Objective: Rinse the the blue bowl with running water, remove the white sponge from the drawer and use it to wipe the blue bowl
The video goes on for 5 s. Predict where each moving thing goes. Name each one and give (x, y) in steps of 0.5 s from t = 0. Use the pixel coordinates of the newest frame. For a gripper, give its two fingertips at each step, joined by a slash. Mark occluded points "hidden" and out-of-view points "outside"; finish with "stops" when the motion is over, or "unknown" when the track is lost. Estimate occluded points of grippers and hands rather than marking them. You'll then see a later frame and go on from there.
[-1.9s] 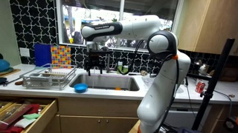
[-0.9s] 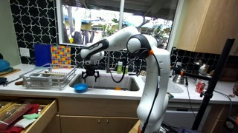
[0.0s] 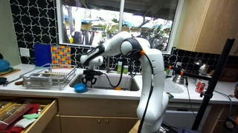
blue bowl: (80, 88) (82, 85) (91, 72) (93, 71) (92, 70) (92, 70) (95, 71) (97, 72) (98, 71) (98, 68) (98, 68)
gripper: (91, 88)/(86, 88) (89, 84)/(89, 84) (97, 71)/(97, 71) (99, 70)/(98, 70) (97, 71)/(97, 71) (96, 71)/(96, 71) (99, 72)/(99, 71) (101, 72)/(100, 72) (102, 69)/(102, 69) (100, 63)/(100, 63) (100, 64)/(100, 64)

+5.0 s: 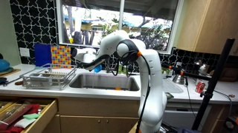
blue bowl: (98, 68) (95, 69) (93, 70) (83, 77) (76, 83) (78, 86) stops
gripper: (100, 64)/(100, 64) (99, 66)/(99, 66) (98, 67)/(97, 67) (88, 75)/(88, 75) (83, 82)/(82, 82) (86, 85)/(86, 85) (86, 86)/(85, 86) (87, 86)/(83, 85) (85, 79)/(76, 78) (73, 81)/(60, 82) (73, 82)/(60, 83)

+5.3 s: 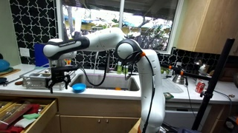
white sponge: (25, 122) (25, 122) (25, 122) (25, 122) (25, 122) (25, 122) (25, 122) (27, 116) (30, 105) (41, 99) (56, 92)
gripper: (66, 89)/(53, 93) (48, 103)/(35, 112) (45, 103)/(32, 113) (37, 114)/(24, 125) (31, 118)/(19, 131) (34, 117)/(23, 129) (33, 120)/(28, 126) (26, 118)/(25, 119) (24, 107)/(23, 108) (46, 95)/(45, 96) (51, 94)/(50, 95)

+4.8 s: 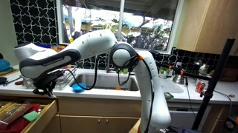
white sponge: (51, 96) (62, 87) (72, 81) (77, 79) (78, 81) (79, 83) (78, 84) (78, 84) (78, 84) (79, 85) (80, 85)
gripper: (52, 94)/(50, 95) (60, 88)/(59, 89) (74, 79)/(73, 79) (79, 80)/(78, 80) (80, 80)/(79, 81) (81, 82)/(80, 82) (80, 83)/(79, 84) (79, 86)/(78, 86) (79, 82)/(78, 82) (81, 83)/(80, 83) (81, 85)/(80, 85)

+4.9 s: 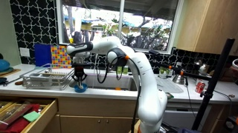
white sponge: (80, 85) (78, 83) (79, 84) (80, 84) (81, 82) (84, 84) (83, 85) (82, 84) (84, 81) (94, 80) (96, 86)
gripper: (81, 86)/(80, 86) (78, 82)/(77, 82) (80, 84)/(79, 84) (81, 85)/(80, 86) (82, 81)/(81, 82) (86, 84)/(85, 84) (85, 85)/(84, 85) (83, 85)/(82, 85) (84, 78)/(83, 79) (95, 78)/(94, 78) (96, 85)/(95, 86)

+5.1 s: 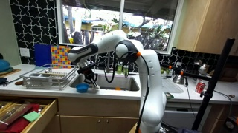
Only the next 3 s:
gripper: (97, 86)/(96, 86) (99, 89)/(98, 89) (100, 90)/(96, 92) (101, 87)/(93, 90) (100, 80)/(90, 83) (98, 68)/(88, 68) (99, 65)/(90, 65)

